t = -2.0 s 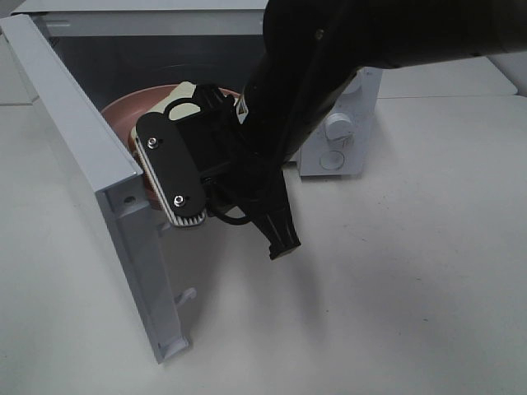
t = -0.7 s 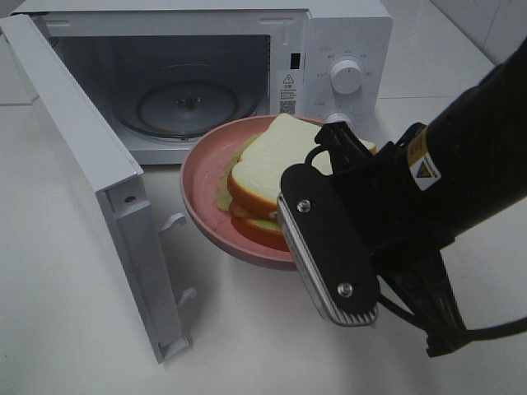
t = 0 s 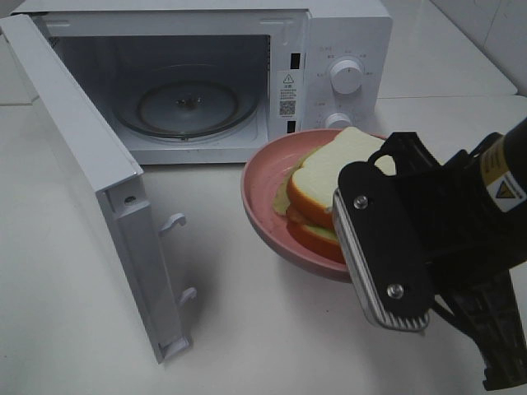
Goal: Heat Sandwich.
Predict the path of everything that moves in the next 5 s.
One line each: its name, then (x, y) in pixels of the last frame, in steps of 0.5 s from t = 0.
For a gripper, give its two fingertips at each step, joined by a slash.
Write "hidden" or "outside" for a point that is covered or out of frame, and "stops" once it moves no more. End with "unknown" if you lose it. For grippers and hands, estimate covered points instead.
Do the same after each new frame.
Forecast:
pink plate with sandwich: (349, 204) (433, 199) (485, 194) (525, 189) hidden hidden (525, 240) stops
right gripper: (412, 263)/(410, 243) (449, 259)/(453, 239) (472, 233)/(480, 217) (496, 211)/(507, 198) (518, 206)/(525, 198) (513, 218)/(522, 209) (485, 232)/(501, 221) (466, 225)/(498, 218) (459, 202)/(503, 195) (456, 169)/(504, 164) (438, 146)/(484, 144)

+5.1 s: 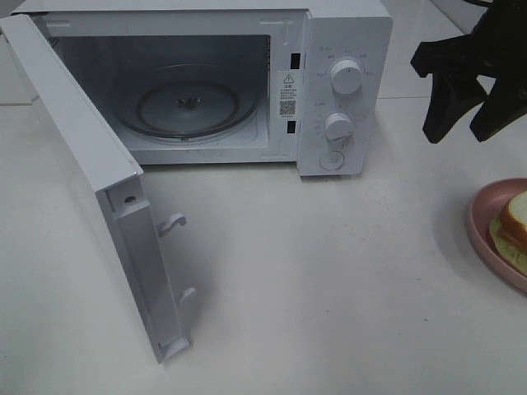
right gripper: (433, 142)/(479, 141) (459, 152)/(508, 150) (508, 224)/(524, 221) outside outside outside outside outside outside outside outside

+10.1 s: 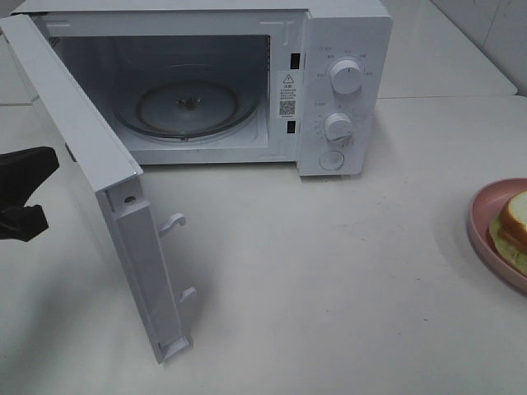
white microwave door: (99, 181) (137, 153) (147, 136) (157, 120) (163, 107) (163, 103) stops
left gripper: (52, 151)/(58, 165) (105, 120)/(111, 134) (147, 102)/(155, 113) (189, 85)/(199, 92) (225, 71)/(236, 76) (246, 70)/(256, 74) (258, 71)/(268, 75) (267, 65)/(278, 69) (276, 63)/(286, 67) (271, 53)/(282, 57) (277, 50)/(288, 55)

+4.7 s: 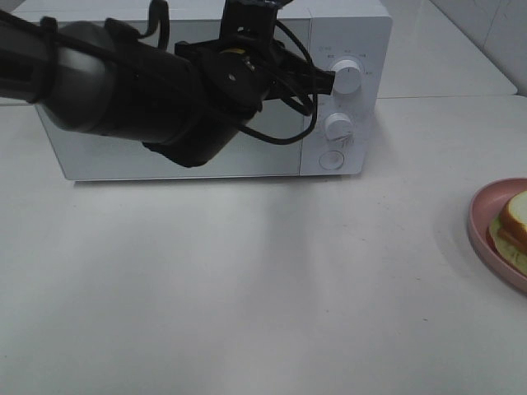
left gripper: (268, 48)/(278, 52) (283, 51)/(294, 57) (298, 55)/(310, 63) (170, 76)/(182, 85) (21, 103)/(35, 107) outside outside outside outside outside outside

